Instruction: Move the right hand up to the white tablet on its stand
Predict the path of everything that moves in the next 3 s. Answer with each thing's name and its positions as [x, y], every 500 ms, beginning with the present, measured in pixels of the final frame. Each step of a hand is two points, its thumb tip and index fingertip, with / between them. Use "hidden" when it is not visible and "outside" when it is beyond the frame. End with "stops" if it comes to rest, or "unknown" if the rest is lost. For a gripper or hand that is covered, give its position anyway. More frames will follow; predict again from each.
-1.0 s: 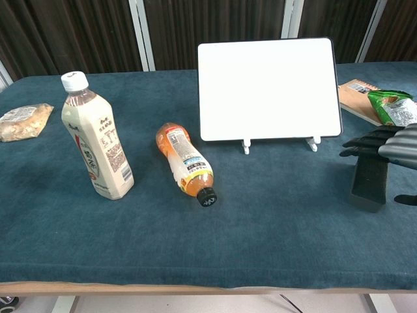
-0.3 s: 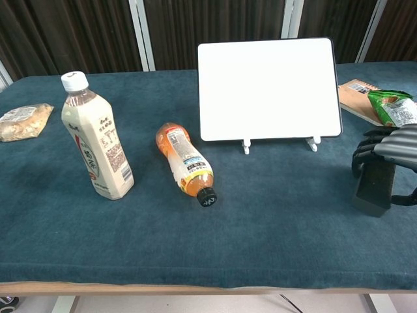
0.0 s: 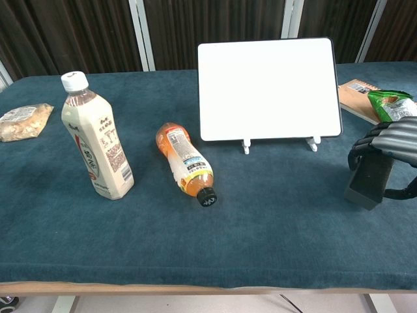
black whiteboard eraser: [372, 173] [346, 108] [299, 80] [293, 83] [295, 84] stops
right robot hand: [384, 193]/[352, 169] [352, 127]/[330, 99] [308, 92]/[286, 67] [299, 95]/[281, 71] [301, 97]/[284, 73] [303, 98]/[278, 64] [306, 103]/[273, 60]

